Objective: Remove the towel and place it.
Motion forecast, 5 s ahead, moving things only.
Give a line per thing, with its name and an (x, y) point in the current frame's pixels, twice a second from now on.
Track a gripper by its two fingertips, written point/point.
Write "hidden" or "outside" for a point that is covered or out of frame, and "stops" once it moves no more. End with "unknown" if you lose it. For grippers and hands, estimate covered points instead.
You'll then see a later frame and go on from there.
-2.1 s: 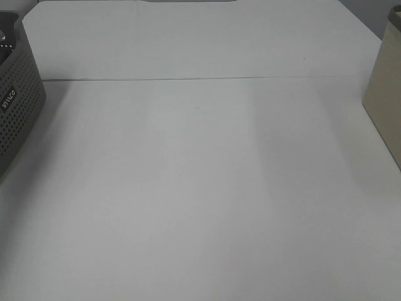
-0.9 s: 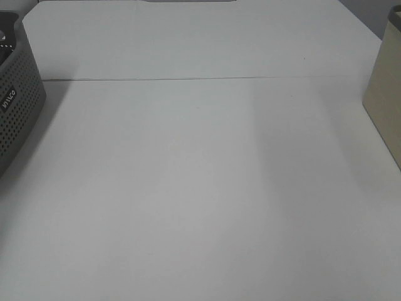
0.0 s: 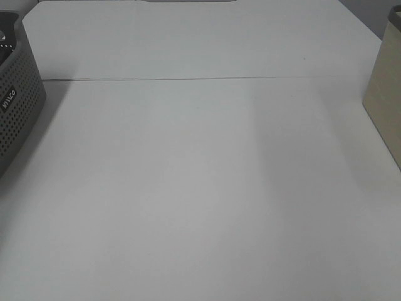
dark navy towel: (3, 56) (3, 56) (3, 56) (3, 55) (4, 38) (39, 37) (83, 54) (97, 61) (108, 69) (111, 67) (113, 65)
right gripper: outside outside outside outside outside outside outside outside (218, 97)/(238, 71) (178, 119)/(198, 92) (158, 132)/(175, 106)

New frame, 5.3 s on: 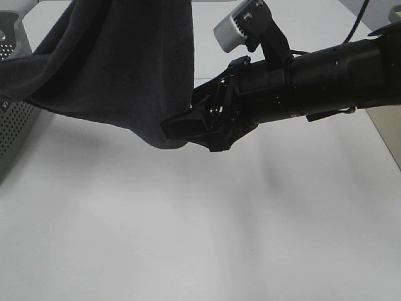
dark navy towel: (115, 68) (115, 71) (117, 70) (118, 69) (120, 63) (131, 47) (182, 54) (217, 68) (207, 59) (198, 53) (192, 51)
right gripper: (162, 128)/(177, 105) (140, 136)/(164, 98) (146, 139)/(169, 103) (157, 116)/(169, 105) (171, 95)/(177, 89) (215, 56)/(218, 48) outside outside outside outside outside

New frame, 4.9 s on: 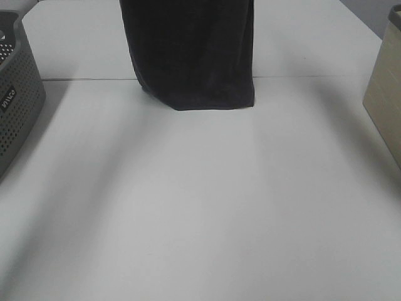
dark navy towel: (191, 51) (193, 49) (198, 50) (196, 51) (203, 49) (204, 49) (200, 47) (198, 72) (204, 135) (210, 183) (211, 204)
left gripper: outside outside outside outside outside outside outside (30, 33)/(36, 24) (26, 127)/(34, 115) (29, 216)/(38, 205) (42, 282)/(51, 275)
right gripper: outside outside outside outside outside outside outside outside (363, 118)/(371, 132) (364, 179)/(371, 191) (376, 269)/(384, 277)

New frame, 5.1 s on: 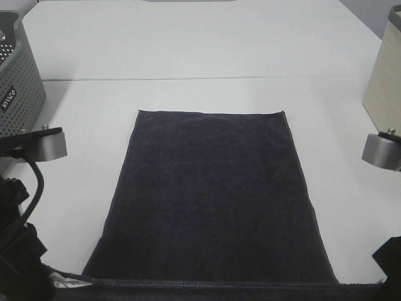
left gripper: (45, 300)/(54, 293) outside outside outside outside outside outside (99, 107)/(139, 106) (95, 101)/(129, 99) (101, 115)/(132, 111) (104, 125)/(135, 120)
right gripper: (380, 293)/(387, 300) outside outside outside outside outside outside (316, 89)/(357, 98) (293, 93)/(329, 100) (284, 110)/(316, 118) (284, 117)/(314, 127)

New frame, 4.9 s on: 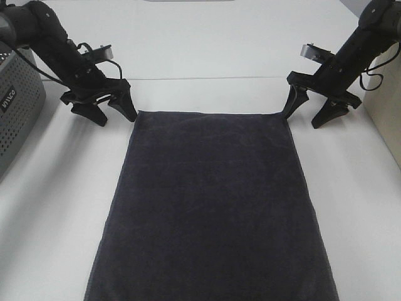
dark navy towel: (211, 216) (211, 216) (211, 216) (211, 216) (211, 216) (211, 207) (212, 197) (211, 188) (210, 188) (210, 191) (209, 192)
left gripper: (103, 125)/(134, 120) (109, 127)/(139, 121) (139, 128)/(169, 122) (150, 129)/(174, 124) (159, 133)/(165, 131) (159, 111)/(163, 109) (157, 87)/(161, 85) (155, 70)/(159, 67) (155, 71)/(159, 68) (156, 76)/(161, 72) (157, 79)/(165, 72)
right gripper: (285, 117)/(315, 127) (280, 116)/(310, 127) (256, 118)/(286, 127) (256, 126)/(269, 128) (260, 128)/(265, 128) (259, 105)/(264, 105) (257, 80)/(261, 80) (254, 63)/(257, 65) (253, 67)/(256, 70) (249, 71)/(253, 76) (244, 67)/(250, 76)

